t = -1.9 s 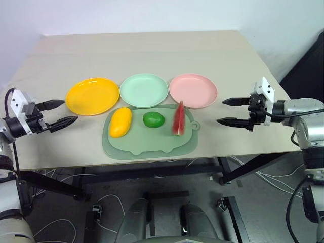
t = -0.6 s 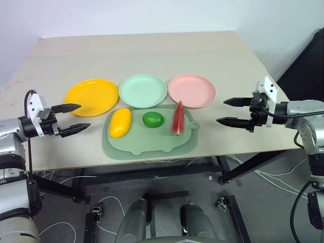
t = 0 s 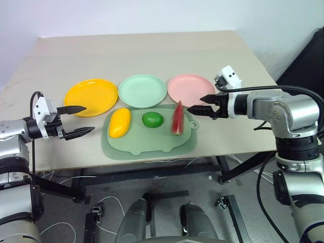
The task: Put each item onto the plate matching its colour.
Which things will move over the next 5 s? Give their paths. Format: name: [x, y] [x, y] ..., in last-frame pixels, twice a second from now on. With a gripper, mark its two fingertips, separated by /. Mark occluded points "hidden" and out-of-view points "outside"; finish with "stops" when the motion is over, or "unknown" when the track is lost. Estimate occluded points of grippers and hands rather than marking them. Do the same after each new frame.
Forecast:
red watermelon slice: [178, 119] [178, 119] [177, 119] [176, 120] [176, 121] [180, 120] [186, 99] [188, 87] [182, 84] [175, 82] [175, 83]
green lime: [153, 119] [152, 119] [152, 119] [152, 119] [150, 120] [148, 118] [143, 118] [137, 119] stops
yellow mango: [120, 123] [119, 123] [119, 123] [119, 123] [116, 124] [114, 123] [109, 124] [104, 126] stops
left gripper: [87, 108]/[95, 128] [90, 108]/[99, 128] [91, 108]/[100, 129] [92, 108]/[101, 129] [92, 108]/[101, 128] [92, 107]/[101, 126] [93, 106]/[103, 125] [93, 106]/[103, 126] [89, 105]/[98, 127] [88, 105]/[96, 127] [87, 105]/[95, 128]
right gripper: [199, 99]/[186, 109] [187, 107]/[171, 115] [184, 112]/[169, 120] [182, 115]/[168, 123] [179, 118]/[167, 126] [181, 116]/[171, 124] [188, 96]/[177, 103] [191, 85]/[179, 91] [186, 82]/[175, 87] [186, 81]/[170, 88] [181, 80]/[165, 90]

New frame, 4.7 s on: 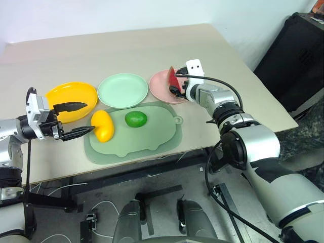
red watermelon slice: [174, 82] [175, 83] [177, 85] [179, 85] [188, 84] [196, 84] [196, 84] [195, 86] stops
green lime: [136, 119] [136, 119] [136, 119] [138, 118] [144, 115] [151, 112] [151, 112] [150, 112] [149, 109] [147, 97] [146, 93]
yellow mango: [103, 126] [103, 126] [103, 126] [105, 125] [112, 119] [119, 114] [120, 114] [119, 114] stops
left gripper: [88, 105]/[96, 127] [87, 106]/[95, 128] [87, 107]/[95, 129] [87, 107]/[95, 130] [87, 107]/[96, 129] [88, 107]/[96, 129] [92, 104]/[101, 126] [94, 102]/[103, 124] stops
right gripper: [187, 80]/[169, 88] [176, 80]/[163, 92] [165, 79]/[157, 95] [159, 78]/[153, 97] [160, 85]/[154, 103] [161, 92]/[155, 108] [155, 98]/[149, 115] [154, 104]/[146, 121] [153, 104]/[147, 116] [152, 92]/[143, 103] [151, 89]/[141, 97]

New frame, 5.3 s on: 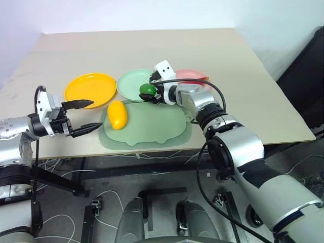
green lime: [148, 91] [150, 90] [152, 89] [154, 88] stops
yellow mango: [117, 115] [117, 115] [118, 114] [118, 114] [117, 114] [117, 114] [106, 102] [95, 89] [91, 91] [91, 93] [89, 94]
left gripper: [95, 102]/[103, 124] [95, 96]/[109, 113] [95, 90]/[114, 102] [99, 94]/[121, 100] [103, 107]/[125, 109] [106, 117]/[128, 117] [95, 106]/[118, 105] [85, 95]/[107, 94] [80, 95]/[102, 94] [75, 91]/[102, 90] [69, 74]/[93, 80]
right gripper: [153, 86]/[139, 95] [163, 87]/[153, 101] [172, 89]/[167, 106] [175, 90]/[172, 109] [175, 91]/[171, 110] [174, 91]/[170, 110] [172, 91]/[168, 111] [170, 92]/[166, 111] [169, 93]/[165, 113] [168, 94]/[164, 113] [177, 92]/[172, 111]

